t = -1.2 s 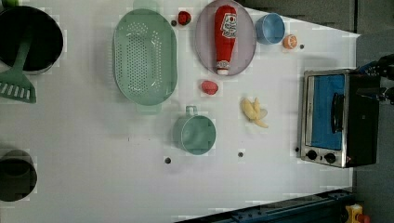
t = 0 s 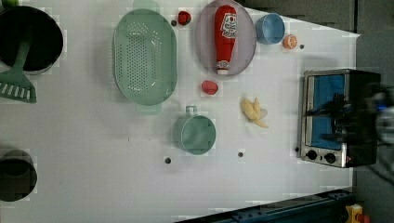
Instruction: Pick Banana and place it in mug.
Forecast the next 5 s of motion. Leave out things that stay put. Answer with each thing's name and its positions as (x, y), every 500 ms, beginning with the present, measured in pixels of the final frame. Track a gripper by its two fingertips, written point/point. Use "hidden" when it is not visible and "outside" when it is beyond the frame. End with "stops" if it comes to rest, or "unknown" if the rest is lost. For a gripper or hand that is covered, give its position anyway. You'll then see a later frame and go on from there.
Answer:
peeled yellow toy banana: (254, 111) (254, 111) (254, 113) (254, 115) (255, 111) (264, 110) (301, 114) (314, 120) (280, 127) (240, 130) (209, 133)
black robot gripper: (304, 115)/(319, 136) (276, 120)/(293, 135) (262, 117)/(280, 126) (243, 124)/(261, 129) (248, 120)/(257, 123) (260, 119)/(265, 121) (295, 123)/(299, 125) (307, 130)/(311, 132) (272, 138)/(276, 141) (232, 141)/(237, 144) (206, 140)/(217, 146)

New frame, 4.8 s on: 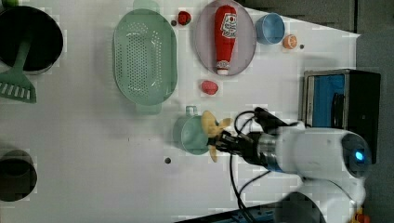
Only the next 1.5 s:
peeled yellow toy banana: (214, 131) (201, 135) (194, 135) (194, 136)
black robot gripper: (207, 141)/(213, 144) (203, 138)/(222, 150) (216, 126)/(238, 142) (277, 116)/(299, 139)

